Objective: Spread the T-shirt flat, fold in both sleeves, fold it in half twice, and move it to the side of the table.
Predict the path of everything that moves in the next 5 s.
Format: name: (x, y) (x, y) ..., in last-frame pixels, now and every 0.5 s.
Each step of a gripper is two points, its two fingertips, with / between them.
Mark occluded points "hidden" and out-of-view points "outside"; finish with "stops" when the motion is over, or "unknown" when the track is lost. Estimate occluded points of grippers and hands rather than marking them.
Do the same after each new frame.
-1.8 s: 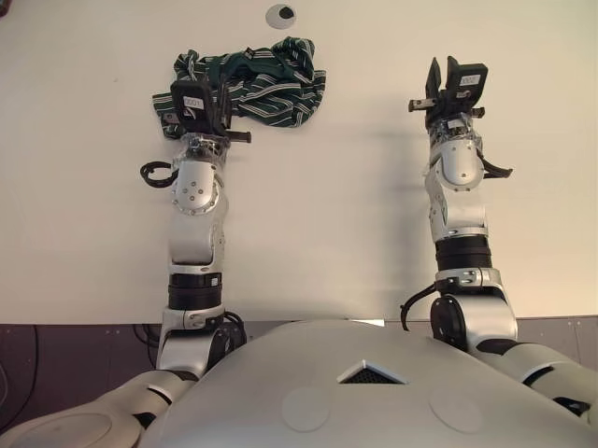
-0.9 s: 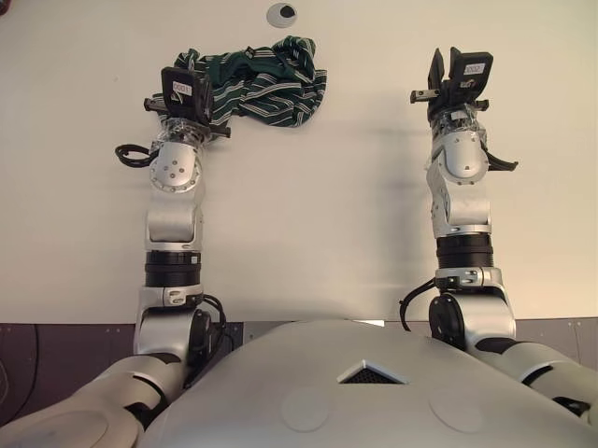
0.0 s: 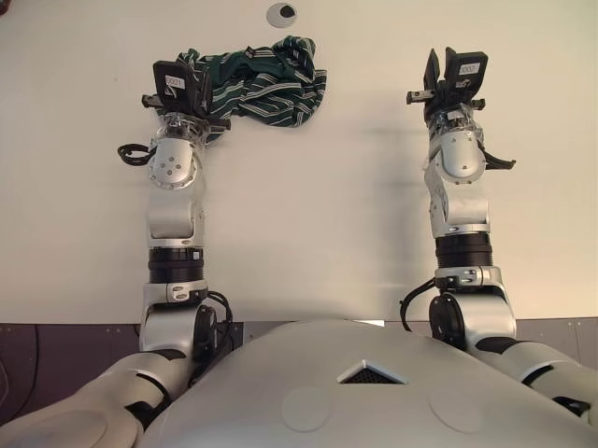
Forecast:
green striped T-shirt: (246, 89) (260, 92) (312, 141) (308, 143) stops
left gripper: (190, 62)/(207, 66) (211, 79)/(225, 86) (266, 138)/(277, 150) (251, 131)/(260, 142) (240, 124)/(247, 135) (243, 123)/(250, 133) (244, 122)/(251, 132) (248, 116)/(254, 130) (257, 107)/(259, 127) (268, 105)/(266, 128) (275, 119)/(272, 130)
right gripper: (433, 49)/(448, 47) (432, 45)/(448, 43) (420, 8)/(435, 2) (394, 79)/(403, 68) (373, 133)/(377, 118) (370, 129)/(374, 112) (366, 132)/(370, 116) (365, 129)/(367, 117) (365, 123)/(366, 116) (364, 119)/(365, 115) (364, 118)/(365, 114)

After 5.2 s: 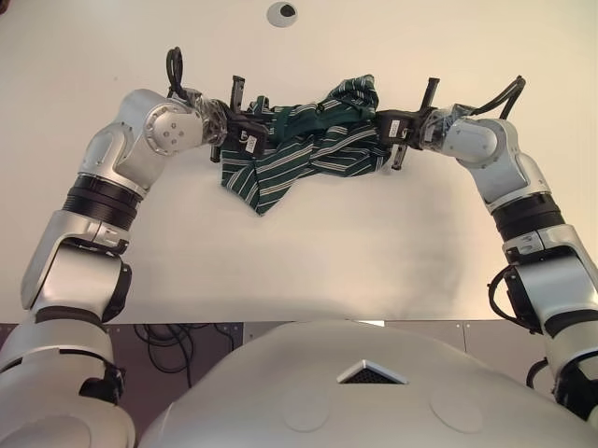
green striped T-shirt: (306, 145) (299, 133) (300, 133) (300, 133) (301, 133) (309, 99) (322, 44) (337, 12) (342, 24) (356, 134) (357, 173)
left gripper: (274, 121)/(273, 126) (261, 53)/(261, 58) (264, 57)/(264, 62) (266, 58)/(266, 63) (269, 59)/(269, 63) outside outside outside outside (272, 222)/(272, 227) (262, 223)/(263, 232)
right gripper: (364, 118)/(365, 114) (384, 35)/(385, 31) (382, 94)/(385, 77) (377, 118)/(380, 100) (366, 114)/(368, 105) outside outside outside outside (455, 222)/(454, 218) (454, 228)/(454, 220)

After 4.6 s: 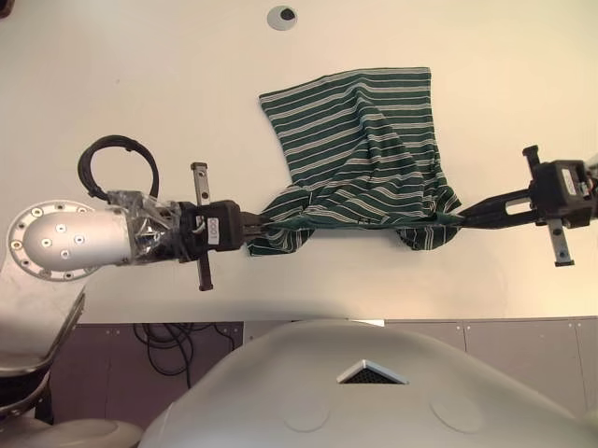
green striped T-shirt: (359, 161) (356, 176) (354, 192) (358, 197) (370, 202) (369, 203) (343, 205) (337, 205) (327, 184) (313, 157) (313, 157)
left gripper: (272, 222)/(272, 227) (260, 224)/(261, 234) (247, 226)/(250, 240) (252, 232)/(256, 248) (264, 225)/(270, 241) (262, 229)/(265, 236) (223, 222)/(229, 234) (233, 142)/(241, 154) (234, 102)/(243, 112) (230, 77)/(240, 83) (164, 96)/(175, 96)
right gripper: (455, 222)/(454, 218) (454, 230)/(454, 221) (453, 237)/(453, 223) (450, 232)/(451, 217) (480, 218)/(479, 203) (483, 214)/(482, 198) (466, 211)/(466, 196) (426, 132)/(433, 118) (421, 78)/(432, 69) (426, 36)/(440, 33) (450, 25)/(466, 22)

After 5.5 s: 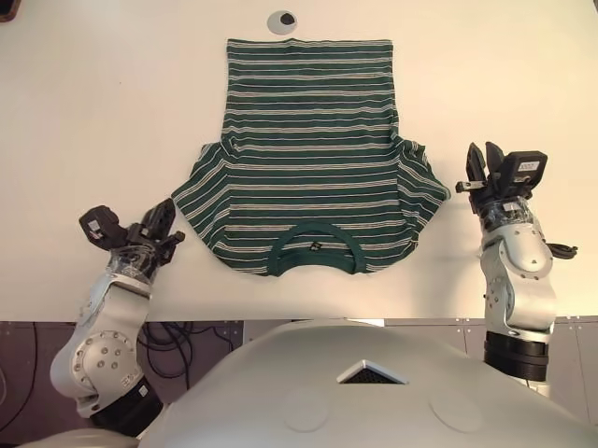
green striped T-shirt: (313, 157) (313, 157) (315, 156) (319, 156) (320, 156) (320, 156) (320, 156) (320, 155) (320, 155) (320, 155) (325, 154)
left gripper: (169, 202)/(172, 198) (181, 193)/(182, 189) (214, 189)/(216, 186) (252, 186)/(257, 184) (261, 180)/(268, 177) (226, 167)/(234, 163) (204, 153)/(211, 150) (202, 144)/(210, 140) (204, 141)/(213, 139) (205, 145)/(214, 142) (204, 148)/(213, 145)
right gripper: (472, 143)/(488, 142) (451, 132)/(467, 129) (446, 128)/(461, 124) (445, 127)/(460, 122) (446, 142)/(458, 139) (450, 182)/(457, 183) (459, 202)/(461, 209) (437, 189)/(438, 197) (411, 151)/(413, 156) (424, 160)/(427, 165) (439, 157)/(442, 162)

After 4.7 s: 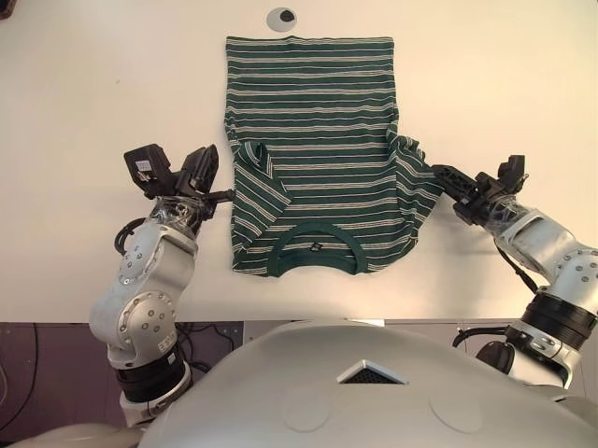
green striped T-shirt: (320, 155) (328, 153) (332, 152) (330, 152) (329, 152) (329, 152) (329, 152) (329, 153) (329, 153) (329, 153) (334, 167)
left gripper: (206, 147)/(215, 145) (203, 149)/(211, 145) (201, 147)/(209, 144) (201, 144)/(209, 140) (205, 150)/(213, 146) (223, 179)/(230, 176) (239, 205)/(245, 202) (252, 225)/(255, 222) (264, 245)/(266, 242) (270, 255)/(272, 253) (263, 254)/(264, 251)
right gripper: (431, 167)/(434, 173) (445, 150)/(447, 155) (437, 147)/(439, 151) (400, 163)/(402, 166) (391, 171)/(393, 175) (423, 184)/(426, 187) (440, 195)/(444, 198) (434, 204)/(437, 208) (428, 214)/(429, 217) (426, 218)/(427, 222) (437, 242)/(438, 246)

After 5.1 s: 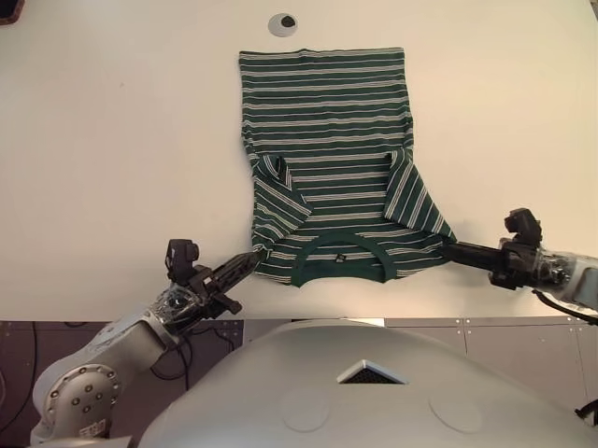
green striped T-shirt: (335, 170) (335, 147) (333, 132) (331, 118) (328, 105) (325, 101) (325, 101) (324, 102) (329, 129) (333, 155) (333, 161)
left gripper: (262, 254)/(263, 251) (242, 193)/(243, 190) (247, 147)/(248, 144) (251, 101)/(253, 98) (254, 62)/(256, 57) outside (240, 44)/(249, 45) (252, 106)/(259, 109) (257, 172)/(262, 175) (252, 178)/(259, 183) (256, 166)/(264, 173)
right gripper: (439, 248)/(440, 252) (445, 182)/(446, 186) (427, 138)/(428, 141) (409, 93)/(411, 97) (394, 56)/(396, 61) outside (352, 52)/(359, 45) (363, 98)/(369, 91) (379, 165)/(385, 155) (369, 147)/(377, 136) (334, 146)/(340, 135)

